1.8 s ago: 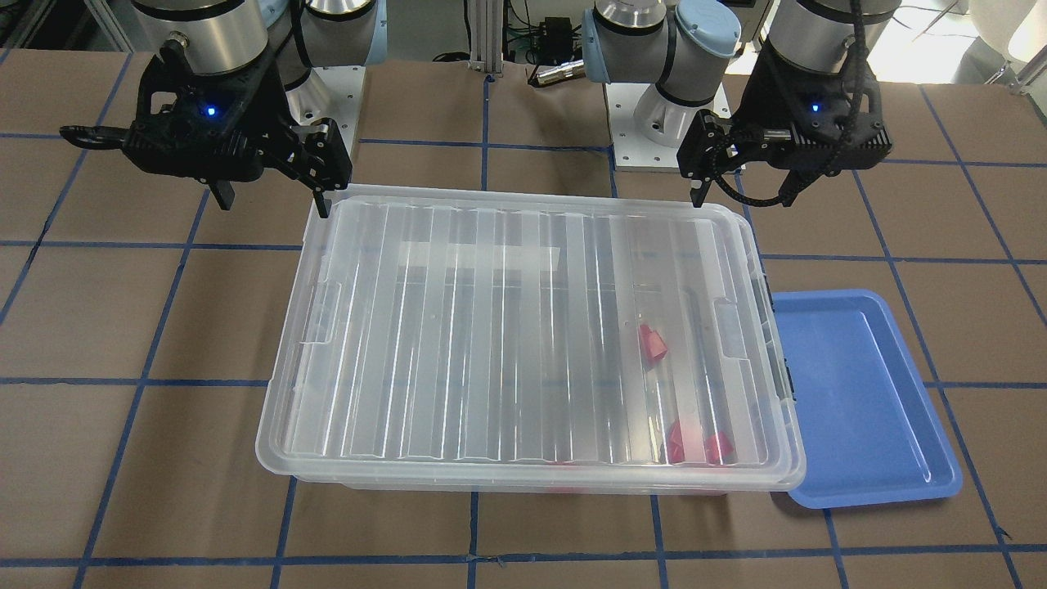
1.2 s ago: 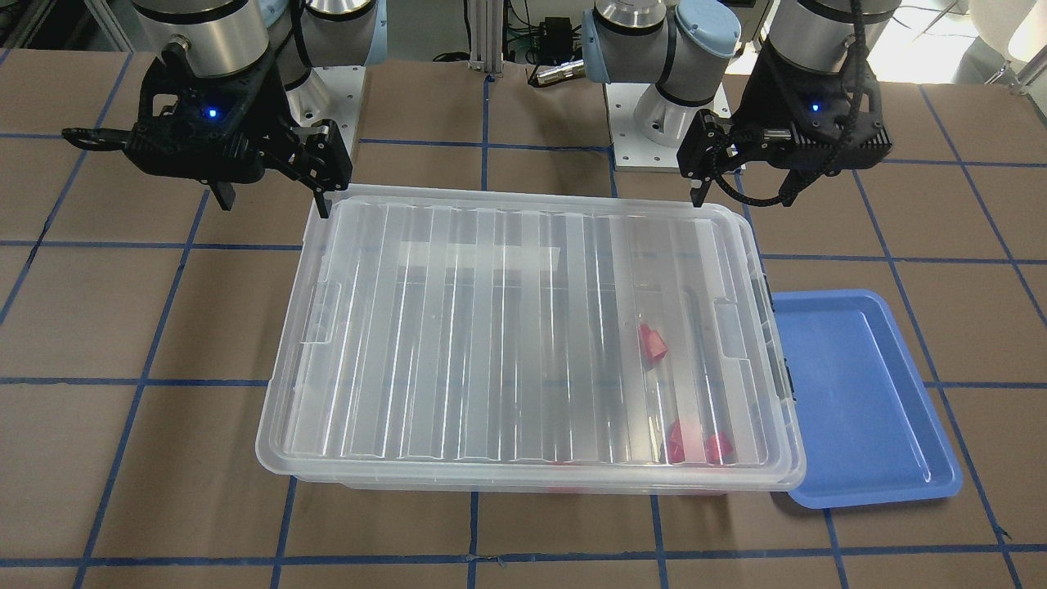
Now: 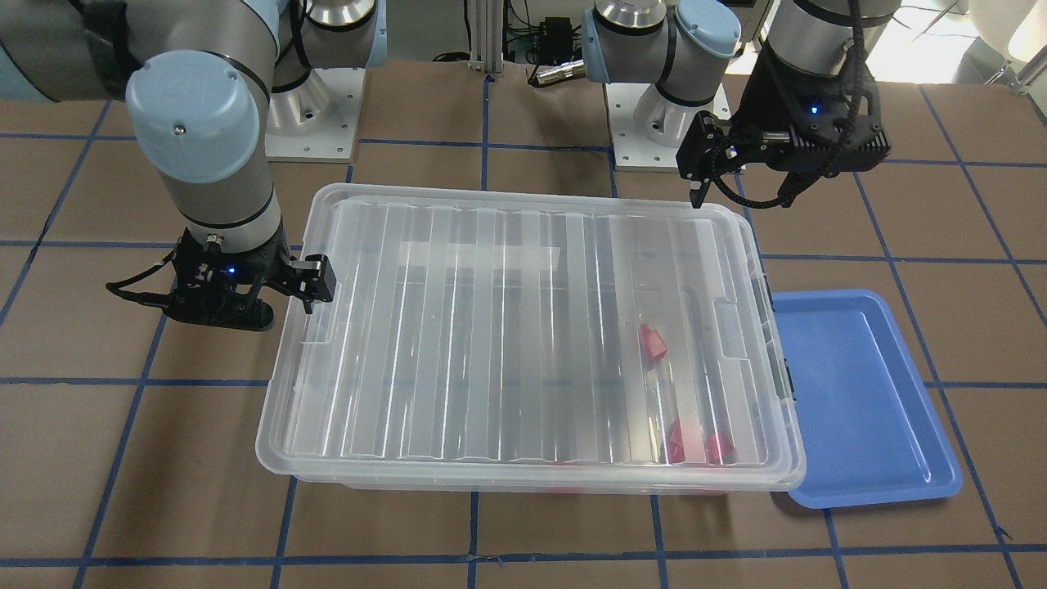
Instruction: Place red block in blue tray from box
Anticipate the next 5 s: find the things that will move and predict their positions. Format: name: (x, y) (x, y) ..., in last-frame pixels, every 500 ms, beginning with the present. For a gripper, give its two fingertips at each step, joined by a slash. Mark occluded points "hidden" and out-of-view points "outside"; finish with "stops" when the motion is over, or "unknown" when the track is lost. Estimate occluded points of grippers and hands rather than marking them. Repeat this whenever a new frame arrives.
clear plastic box lid: (530, 332) (502, 331) (474, 330) (439, 329) (404, 328) (370, 327) stops
robot's left gripper: (777, 205)/(700, 203) (777, 205)/(699, 203) (777, 204)/(699, 202) (777, 203)/(700, 202) (778, 203)/(700, 202) (778, 203)/(700, 201) (760, 238)/(686, 236) (714, 288)/(652, 293) (698, 303)/(641, 312) (691, 311)/(637, 324) (684, 319)/(634, 335)
robot's right gripper: (330, 288)/(257, 276) (315, 300)/(245, 288) (275, 302)/(202, 290) (233, 302)/(158, 291) (198, 299)/(121, 289) (162, 293)/(86, 280) (161, 292)/(84, 279) (236, 271)/(153, 266) (315, 195)/(236, 189) (320, 183)/(245, 176) (320, 182)/(244, 174)

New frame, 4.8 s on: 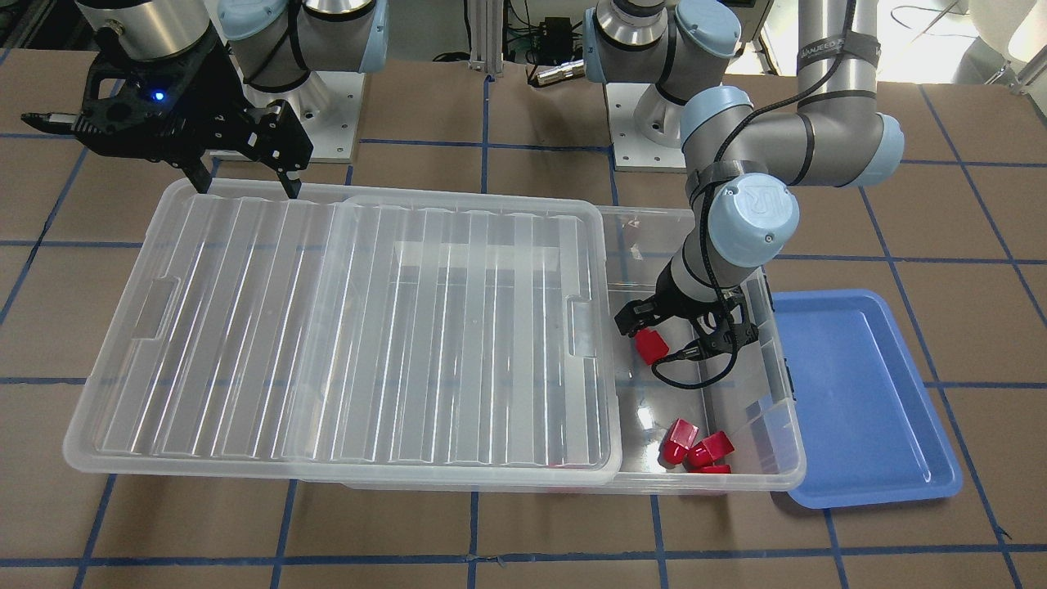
clear plastic box lid: (365, 327) (365, 327) (365, 327) (365, 327) (365, 327) (365, 327) (365, 327) (371, 328) (377, 328) (392, 329) (451, 330)
red block: (651, 344) (652, 346) (652, 348) (661, 351) (678, 355) (732, 342) (813, 316) (825, 333) (831, 354) (836, 371) (835, 369)
robot's left gripper: (686, 315)/(635, 330) (680, 328)/(630, 343) (675, 330)/(627, 345) (662, 340)/(640, 347) (677, 350)/(657, 355) (705, 323)/(682, 328) (800, 304)/(774, 305) (870, 332)/(848, 331) (843, 369)/(824, 369) (851, 374)/(820, 375) (895, 351)/(838, 349)
robot's right gripper: (320, 182)/(244, 174) (320, 181)/(244, 174) (320, 182)/(245, 174) (320, 182)/(245, 174) (320, 181)/(244, 173) (269, 188)/(190, 178) (149, 205)/(70, 196) (124, 240)/(49, 235) (150, 244)/(82, 239) (189, 254)/(124, 250) (253, 264)/(188, 257)

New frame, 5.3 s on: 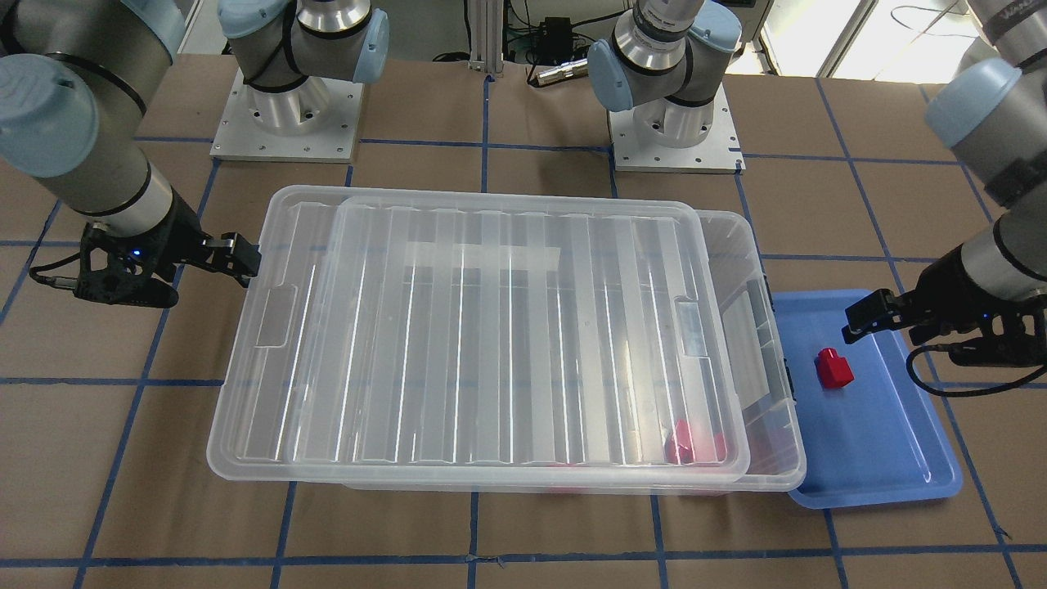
clear plastic box lid: (481, 330) (513, 332) (525, 332) stops
robot's left gripper: (907, 331)/(841, 325) (838, 270)/(760, 254) (760, 239)/(683, 226) (749, 238)/(674, 229) (756, 225)/(679, 216) (762, 219)/(684, 211) (762, 220)/(684, 211) (764, 218)/(686, 211) (767, 217)/(688, 211) (785, 215)/(705, 210) (786, 214)/(706, 209)
robot's right gripper: (288, 266)/(223, 258) (304, 268)/(237, 260) (316, 199)/(238, 189) (369, 168)/(291, 158) (369, 175)/(290, 165) stops

